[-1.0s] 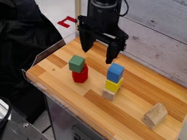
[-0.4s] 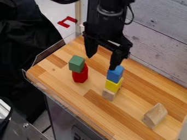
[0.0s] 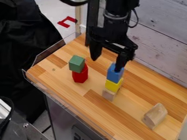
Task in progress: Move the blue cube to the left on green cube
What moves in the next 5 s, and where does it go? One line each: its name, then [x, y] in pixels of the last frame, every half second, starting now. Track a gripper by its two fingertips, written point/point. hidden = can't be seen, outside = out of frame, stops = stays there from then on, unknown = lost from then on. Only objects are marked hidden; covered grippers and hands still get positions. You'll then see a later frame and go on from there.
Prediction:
blue cube: [115, 73] [115, 73] [115, 73] [115, 73] [115, 73] [115, 73] [115, 73] [107, 56] [91, 52] [78, 48] [75, 51]
black robot gripper: [94, 61]/[117, 72] [96, 63]/[119, 73] [97, 65]/[120, 75] [99, 67]/[122, 76] [99, 70]/[122, 79] [99, 75]/[120, 84] [103, 77]/[119, 83] [96, 61]/[112, 66] [81, 57]/[96, 61] [68, 54]/[83, 57] [65, 56]/[81, 59]

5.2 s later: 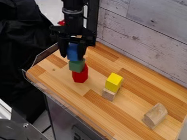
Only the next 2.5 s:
black robot gripper: [64, 57]/[80, 60] [66, 56]/[82, 59] [63, 56]/[84, 60] [69, 47]/[94, 53] [81, 33]/[110, 42] [95, 66]/[123, 77]

